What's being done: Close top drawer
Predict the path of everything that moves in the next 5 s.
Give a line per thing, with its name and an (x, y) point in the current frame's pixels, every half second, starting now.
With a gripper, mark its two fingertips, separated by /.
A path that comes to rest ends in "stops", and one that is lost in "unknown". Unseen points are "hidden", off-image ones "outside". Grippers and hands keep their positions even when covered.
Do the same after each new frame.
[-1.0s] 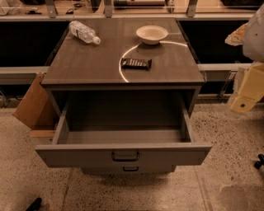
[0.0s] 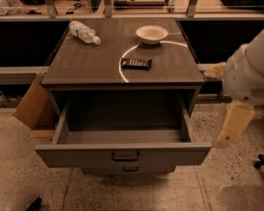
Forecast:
gray drawer with black handle: (124, 133) (124, 133) (124, 133) (124, 133) (124, 133) (124, 133) (124, 133) (124, 133) (124, 133) (124, 130) (124, 127)
robot gripper: (205, 74)/(219, 145) (193, 106)/(212, 176) (192, 113)/(211, 184) (189, 123)/(208, 193) (184, 142)/(202, 209) (179, 149)/(197, 209) (177, 161)/(186, 209) (176, 168)/(179, 190) (175, 163)/(178, 167) (175, 157)/(177, 161) (174, 151)/(176, 154)

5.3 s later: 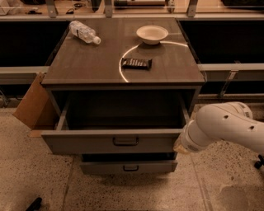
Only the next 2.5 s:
gray drawer with black handle: (124, 125) (124, 120) (124, 115) (125, 112) stops
robot gripper: (174, 147)/(175, 150) (173, 137)/(174, 140) (172, 127)/(173, 130) (173, 121)/(175, 123) (178, 122)/(180, 126) (182, 124)/(183, 127)

